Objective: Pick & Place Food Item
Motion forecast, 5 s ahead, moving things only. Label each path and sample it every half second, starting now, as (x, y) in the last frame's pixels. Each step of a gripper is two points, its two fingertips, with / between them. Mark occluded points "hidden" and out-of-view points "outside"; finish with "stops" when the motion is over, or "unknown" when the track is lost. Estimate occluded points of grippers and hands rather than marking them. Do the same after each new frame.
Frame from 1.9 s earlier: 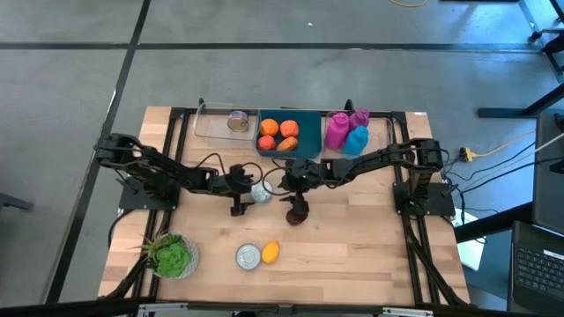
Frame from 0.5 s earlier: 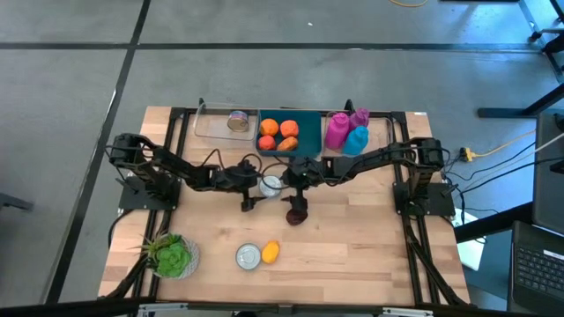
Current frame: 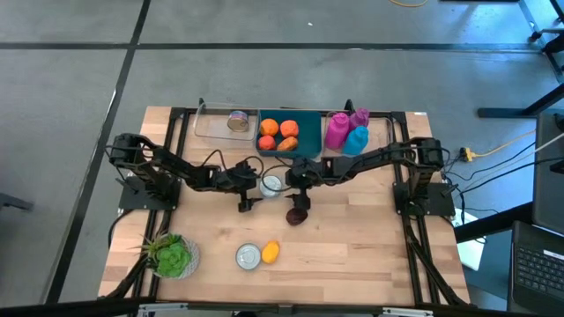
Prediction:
blue-labelled tin can: (271, 187) (271, 188) (272, 188) (272, 188) (272, 188) (272, 188) (274, 187) (275, 184) (274, 184) (272, 182) (263, 173)
robot's left gripper: (260, 177)/(262, 197) (263, 177)/(266, 196) (264, 178)/(266, 199) (264, 180)/(268, 199) (262, 178)/(265, 198) (266, 180)/(269, 200) (273, 180)/(276, 200) (274, 178)/(277, 198) (274, 179)/(277, 196) (273, 178)/(275, 195) (262, 165)/(266, 183)
robot's right gripper: (287, 196)/(287, 178) (288, 197)/(288, 180) (287, 197)/(287, 180) (286, 195)/(286, 181) (285, 192)/(285, 189) (284, 191)/(284, 191) (284, 193)/(284, 192) (283, 195)/(283, 195) (283, 195)/(283, 194) (287, 193)/(287, 192) (290, 189)/(290, 187)

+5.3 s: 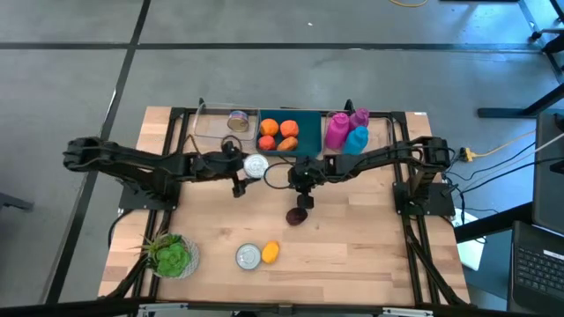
blue-labelled tin can: (256, 166) (239, 148) (228, 134) (225, 124) stops
robot's left gripper: (254, 157)/(259, 175) (236, 142)/(245, 158) (222, 126)/(235, 137) (217, 124)/(232, 129) (213, 119)/(230, 123) (204, 120)/(222, 122) (205, 124)/(222, 127) (205, 124)/(223, 127) (206, 123)/(225, 128) stops

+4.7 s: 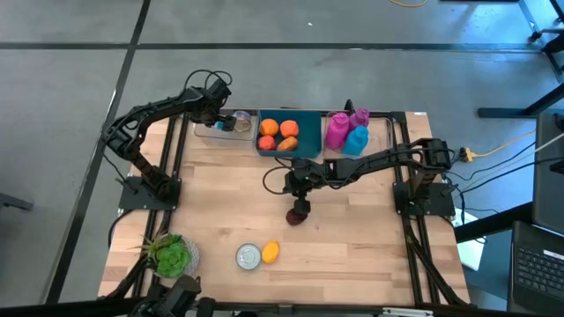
blue-labelled tin can: (221, 122) (222, 122) (227, 123) (240, 143) (248, 162) (253, 165) (253, 163) (254, 164) (259, 166) (263, 165) (265, 163)
robot's left gripper: (205, 123)/(225, 127) (210, 124)/(227, 129) (221, 119)/(234, 128) (235, 133)/(243, 151) (244, 148)/(251, 168) (250, 152)/(256, 171) (251, 152)/(257, 172) (249, 150)/(255, 170) (256, 153)/(261, 173) (263, 154)/(268, 173) (264, 152)/(268, 172)
robot's right gripper: (284, 191)/(284, 190) (284, 191)/(283, 190) (278, 186)/(279, 184) (273, 169)/(273, 168) (274, 174)/(273, 173) (268, 160)/(268, 159) (268, 156)/(267, 155) (273, 171)/(270, 165) (272, 171)/(267, 158) (271, 171)/(265, 159) (270, 169)/(267, 164)

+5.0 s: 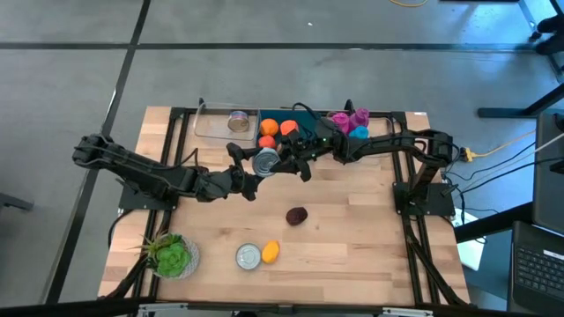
blue-labelled tin can: (265, 163) (266, 163) (266, 163) (269, 158) (272, 157) (272, 162) (272, 168) (272, 171) (272, 171) (260, 159) (244, 143)
robot's left gripper: (264, 152)/(268, 172) (264, 153)/(269, 173) (262, 151)/(268, 173) (251, 157)/(260, 178) (243, 152)/(259, 175) (259, 155)/(268, 180) (269, 158)/(274, 181) (271, 160)/(274, 176) (271, 165)/(273, 172) (263, 159)/(265, 166) (235, 133)/(239, 139)
robot's right gripper: (270, 169)/(267, 164) (270, 170)/(268, 165) (271, 170)/(268, 165) (273, 164)/(271, 159) (276, 164)/(274, 156) (277, 177)/(274, 169) (276, 180)/(274, 171) (276, 180)/(274, 171) (277, 183)/(273, 168) (277, 180)/(273, 164) (291, 171)/(289, 152)

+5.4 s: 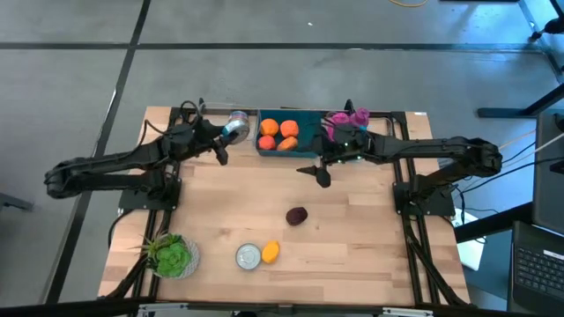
blue-labelled tin can: (235, 132) (227, 122) (222, 121) (223, 119) (223, 120) (224, 121) stops
robot's left gripper: (232, 127)/(236, 132) (223, 119)/(227, 121) (218, 119)/(222, 119) (219, 118)/(223, 116) (218, 118)/(223, 117) (212, 117)/(218, 118) (219, 119)/(225, 119) (222, 121)/(227, 122) (222, 122)/(229, 122) (222, 120)/(232, 122) (224, 110)/(235, 113)
robot's right gripper: (297, 171)/(298, 153) (301, 176)/(302, 160) (300, 180)/(301, 164) stops

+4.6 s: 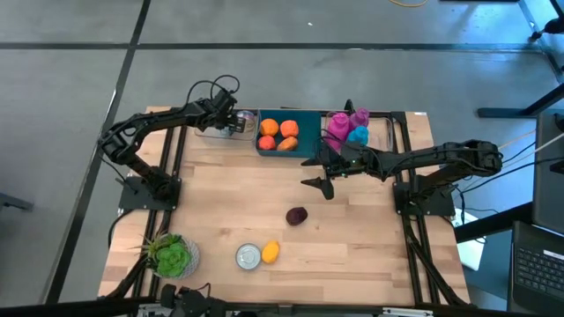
robot's left gripper: (222, 120)/(233, 122) (223, 110)/(234, 113) (232, 122)/(241, 127) (235, 122)/(244, 127) (245, 113)/(253, 119) (229, 127)/(232, 140) (221, 151)/(221, 165) (230, 168)/(228, 182) (237, 176)/(234, 191) (240, 179)/(238, 193) (244, 180)/(243, 194)
robot's right gripper: (301, 182)/(302, 165) (301, 182)/(302, 165) (301, 182)/(302, 165) (300, 177)/(302, 160) (299, 175)/(302, 158) (306, 160)/(308, 143) (320, 168)/(321, 150) (312, 195)/(312, 179) (297, 207)/(295, 191) (296, 213)/(294, 195) (300, 222)/(298, 203)

